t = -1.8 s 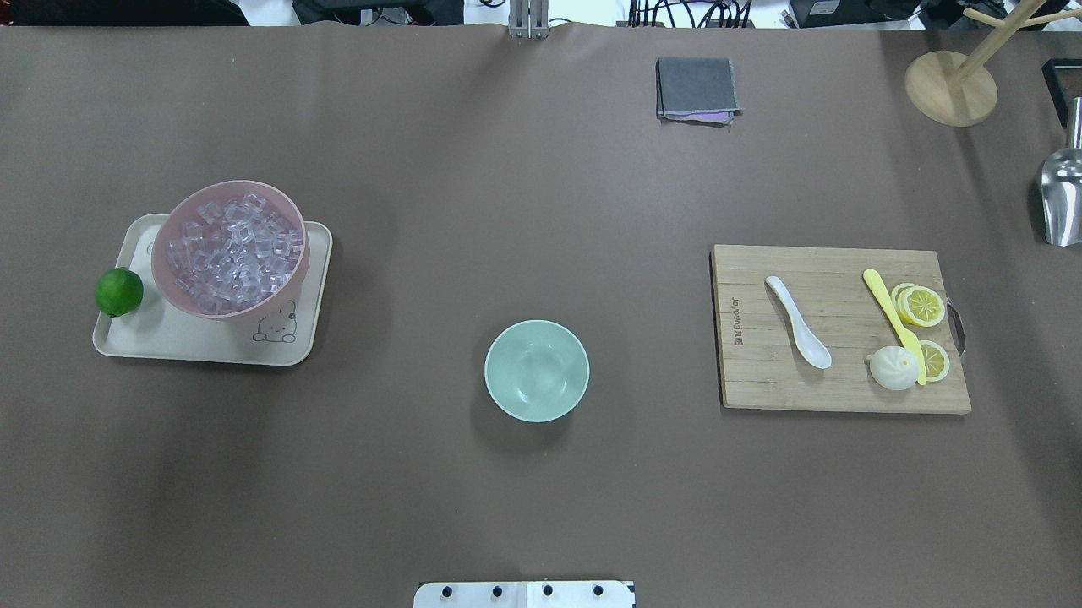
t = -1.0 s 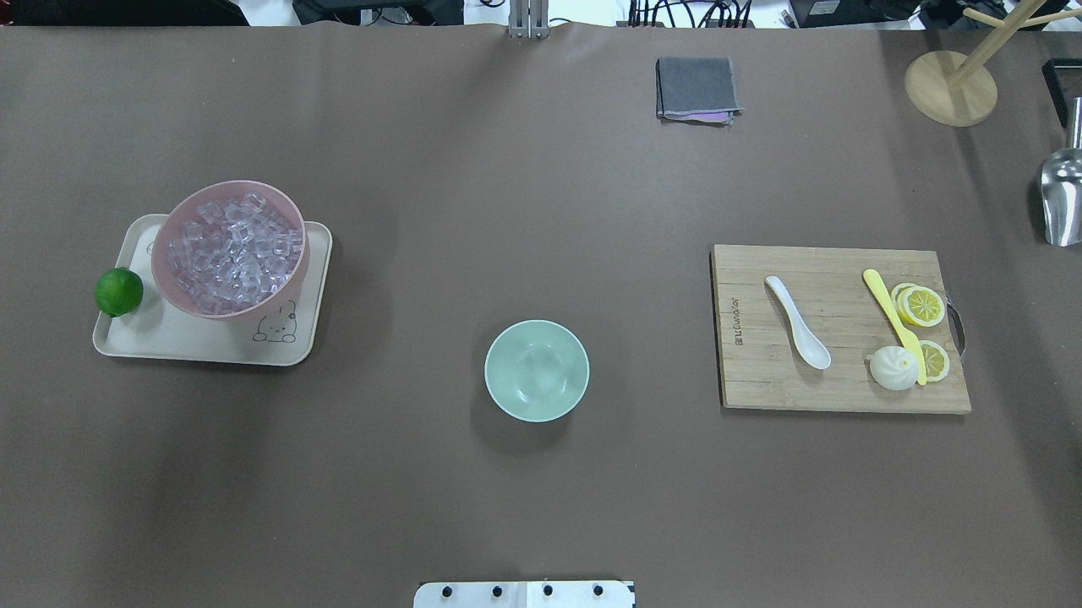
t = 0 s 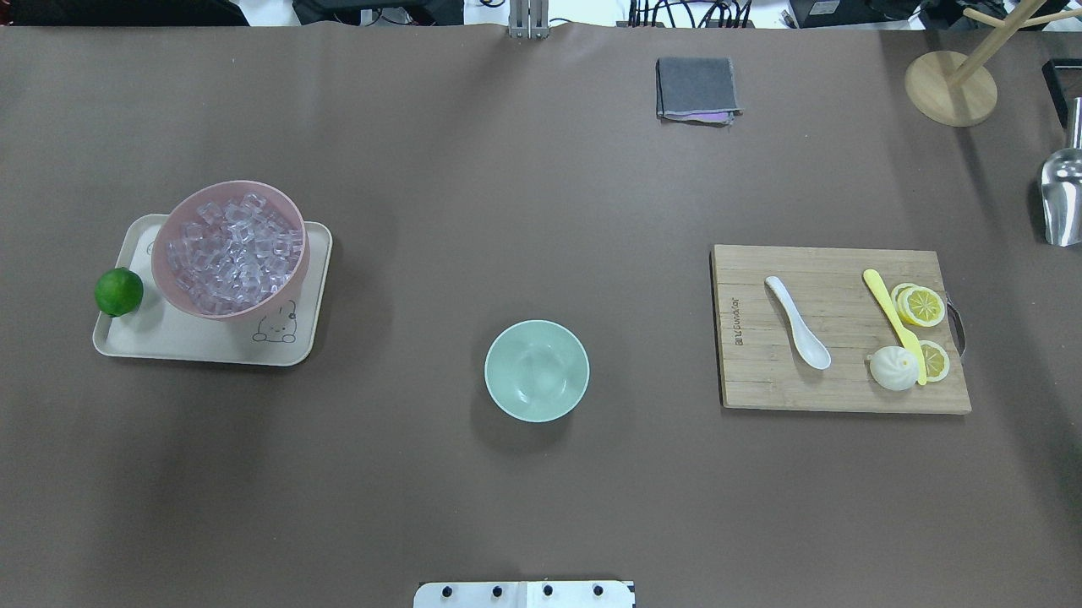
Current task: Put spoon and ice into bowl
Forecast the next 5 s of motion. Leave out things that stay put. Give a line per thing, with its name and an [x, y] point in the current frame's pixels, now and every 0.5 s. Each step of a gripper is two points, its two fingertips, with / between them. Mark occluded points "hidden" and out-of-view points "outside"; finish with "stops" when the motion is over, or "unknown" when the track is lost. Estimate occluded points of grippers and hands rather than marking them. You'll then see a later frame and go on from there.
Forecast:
robot's left gripper: outside outside outside outside/[2, 170] [90, 161]/[137, 188] [176, 208]/[226, 228] [204, 236]/[258, 257] [201, 248]/[255, 269] [204, 254]/[258, 276] stops

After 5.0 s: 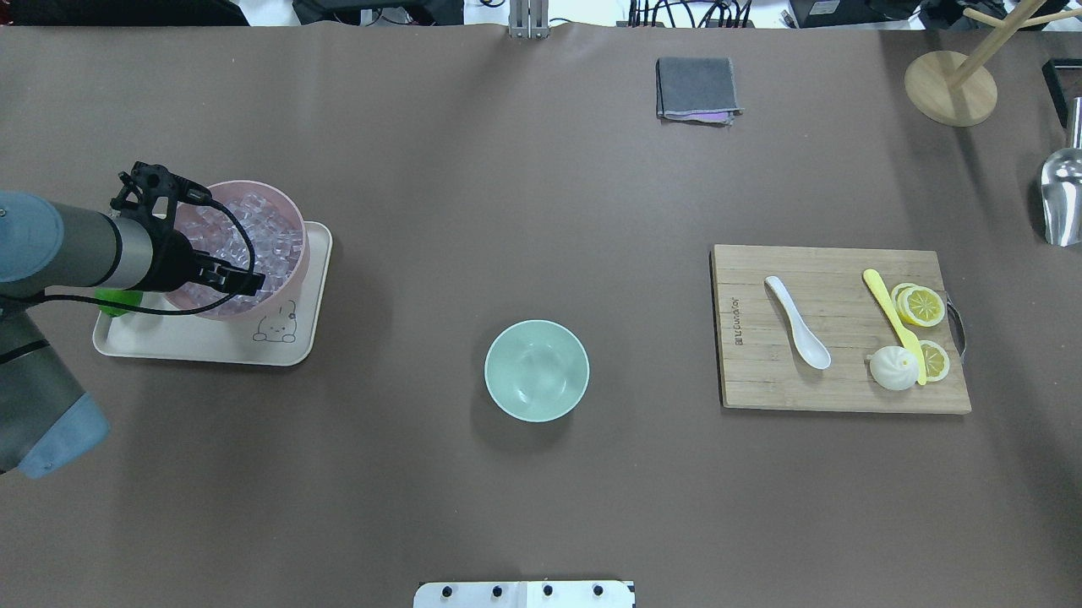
robot's left gripper: [210, 261]/[262, 282] [219, 262]/[261, 279] [225, 262]/[261, 277] [234, 263]/[259, 274] [236, 266]/[257, 275] [231, 263]/[263, 277] [232, 253]/[261, 265] [240, 223]/[269, 234] stops

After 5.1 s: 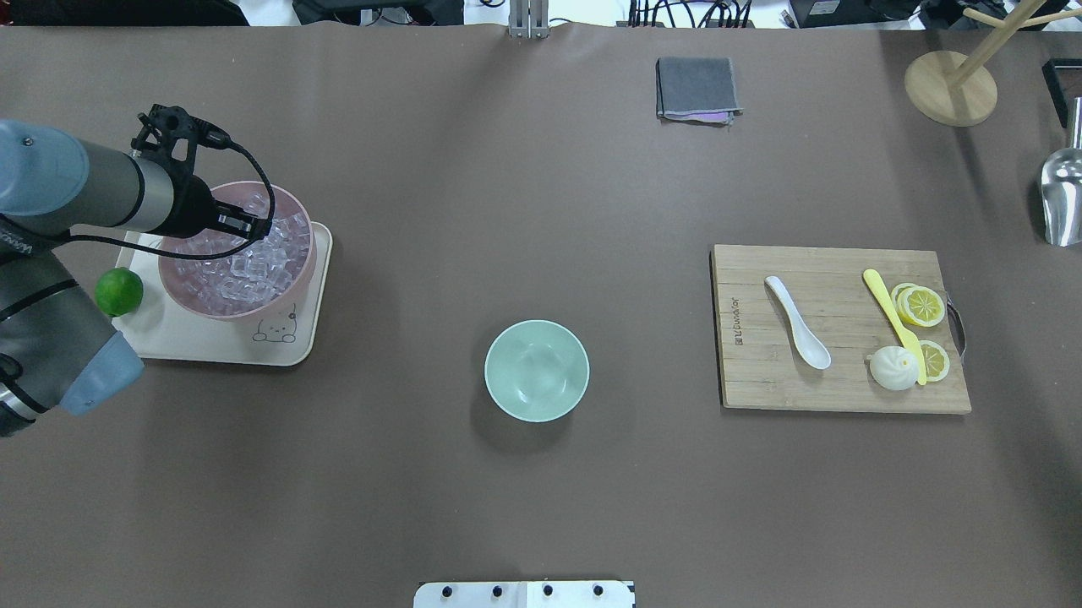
clear ice cube: [255, 233] [255, 233] [256, 233] [276, 230] [336, 223] [447, 289] [522, 368] [542, 386] [527, 366] stops
robot's left gripper: [242, 218]/[269, 229] [238, 223]/[264, 233] [244, 227]/[258, 233] [256, 226]/[268, 231] [321, 217]/[334, 219] [441, 279]/[455, 280] [509, 359]/[524, 360] [521, 370]/[548, 373] [461, 313]/[520, 321] [241, 168]/[296, 181] outside
robot's right gripper: outside outside outside outside outside outside outside outside outside [1075, 225]/outside [928, 233]/[999, 230]

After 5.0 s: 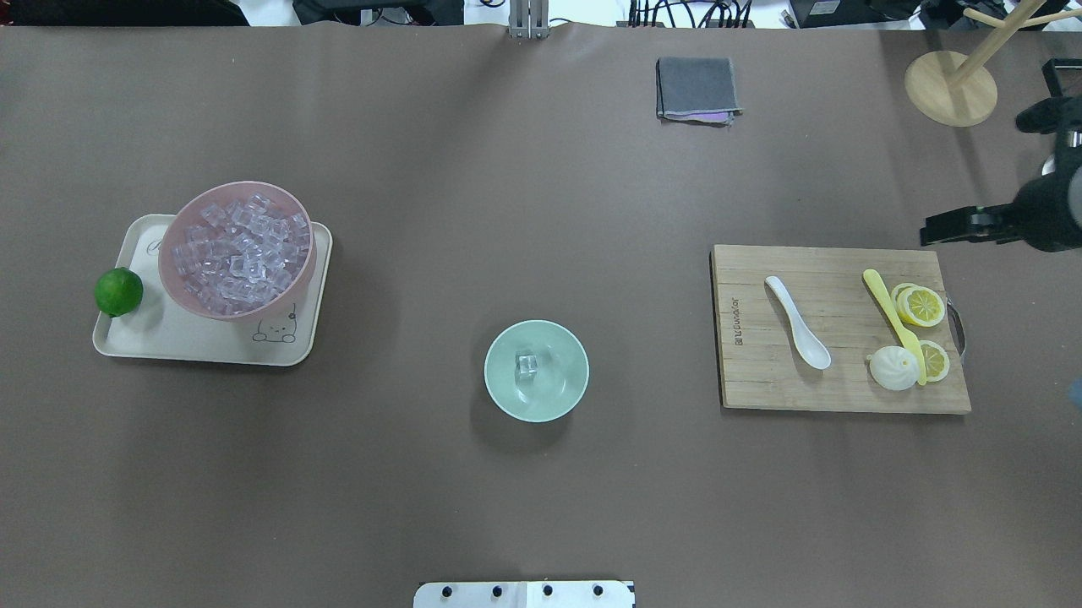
white soup spoon: [801, 328] [801, 328] [801, 328] [801, 328] [801, 328] [795, 326] [762, 320] [679, 316] [609, 341] hidden hidden
robot's right gripper: [926, 234]/[997, 230] [789, 273]/[854, 262] [755, 295]/[811, 277] [758, 296]/[807, 279] [769, 294]/[799, 284] [780, 293]/[793, 289] [756, 282]/[767, 281] [693, 277]/[704, 282] [623, 311]/[633, 320] [590, 339]/[600, 349] [576, 329]/[591, 343]

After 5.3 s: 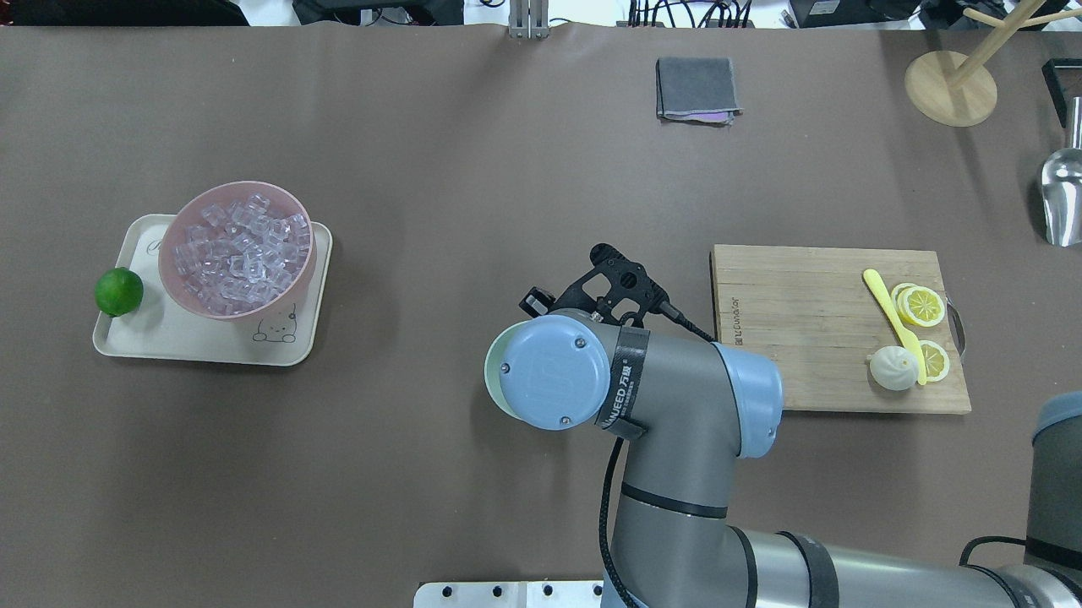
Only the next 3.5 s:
robot's right gripper: [570, 314]/[598, 337] [591, 257]/[655, 293] [726, 197]/[801, 208] [936, 181]/[1017, 169] outside outside outside outside

